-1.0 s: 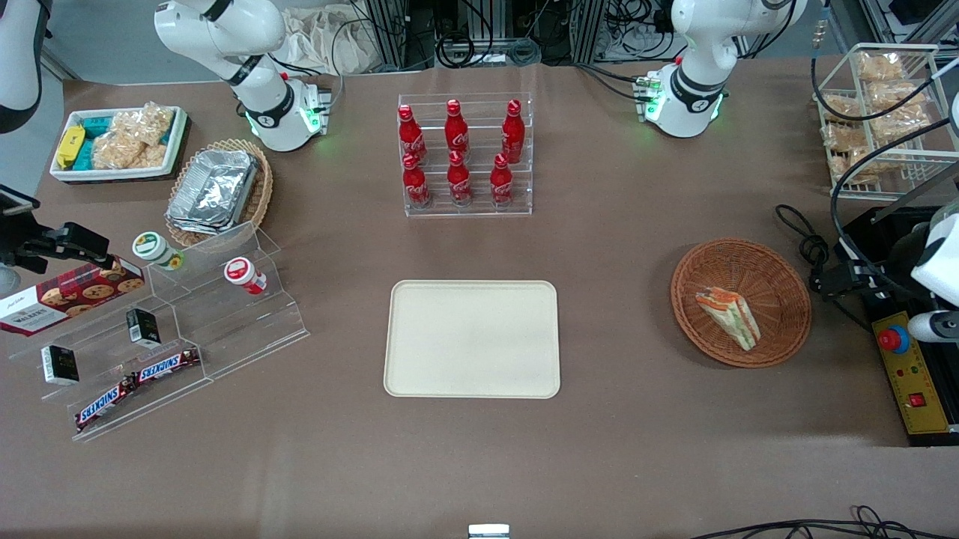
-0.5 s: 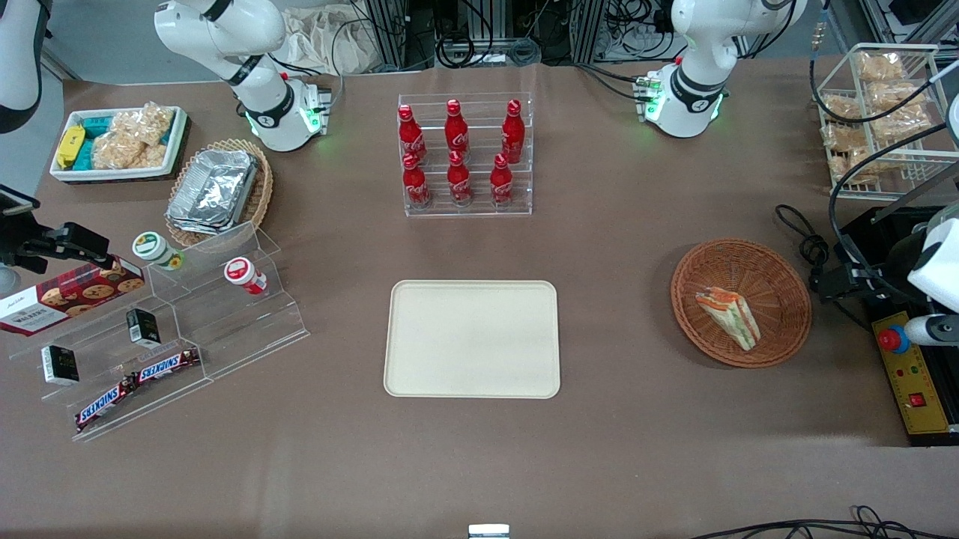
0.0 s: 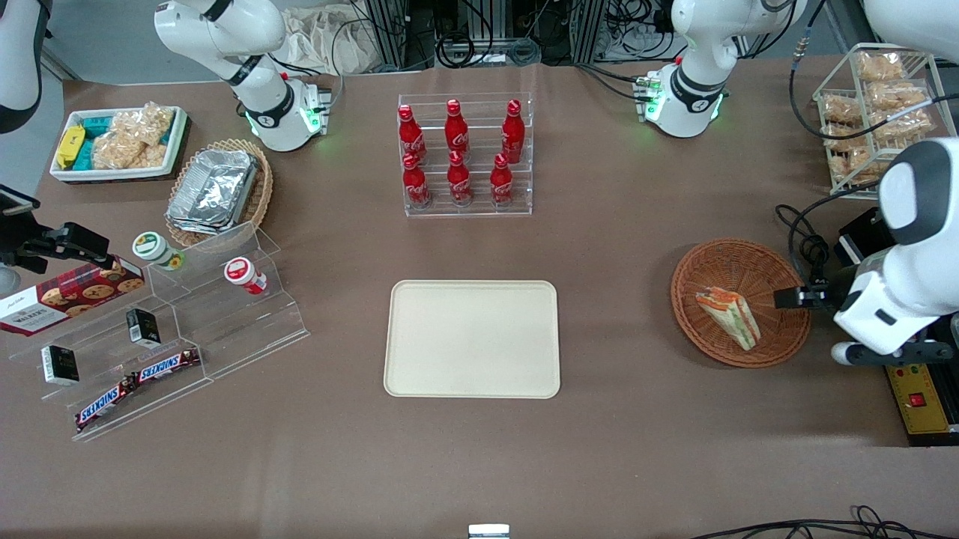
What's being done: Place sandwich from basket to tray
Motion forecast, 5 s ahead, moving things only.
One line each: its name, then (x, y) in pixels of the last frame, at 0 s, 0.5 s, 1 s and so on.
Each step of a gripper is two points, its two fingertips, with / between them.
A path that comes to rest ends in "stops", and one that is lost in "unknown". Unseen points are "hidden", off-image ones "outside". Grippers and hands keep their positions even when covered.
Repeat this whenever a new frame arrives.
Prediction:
wrapped triangular sandwich: (730, 316) (730, 316) (730, 316) (739, 309) (756, 297) (771, 290) (685, 300) hidden hidden hidden (524, 344)
gripper: (780, 312)/(835, 309) (746, 331)/(789, 315) (722, 335)/(757, 316) (723, 333)/(744, 321) (744, 313)/(752, 309) (785, 297)/(793, 293) (690, 306)/(698, 305) (562, 324)/(570, 324) (524, 342)/(531, 343) (511, 345)/(539, 348) (528, 333)/(573, 335)

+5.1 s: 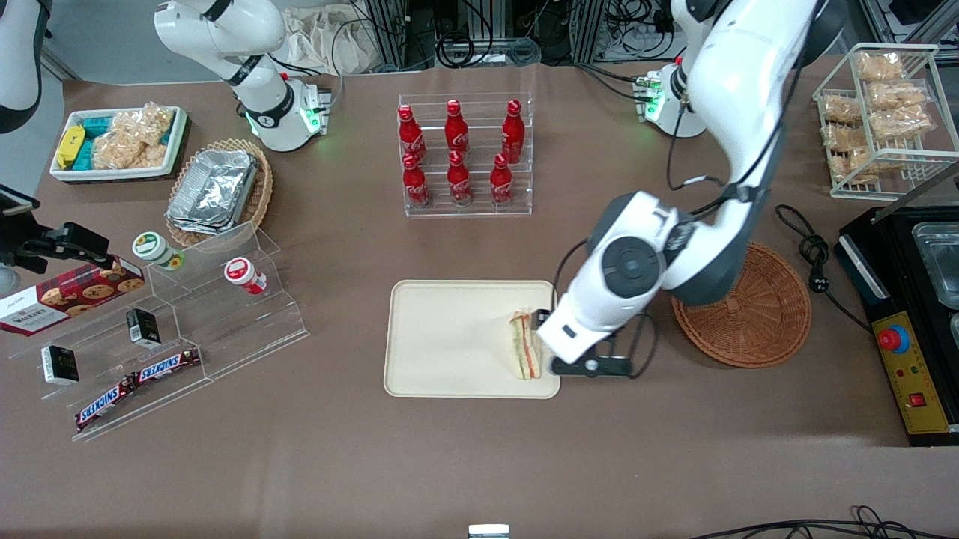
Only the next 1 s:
gripper: (546, 338)/(594, 338) (678, 324)/(735, 320) (780, 302)/(844, 301)

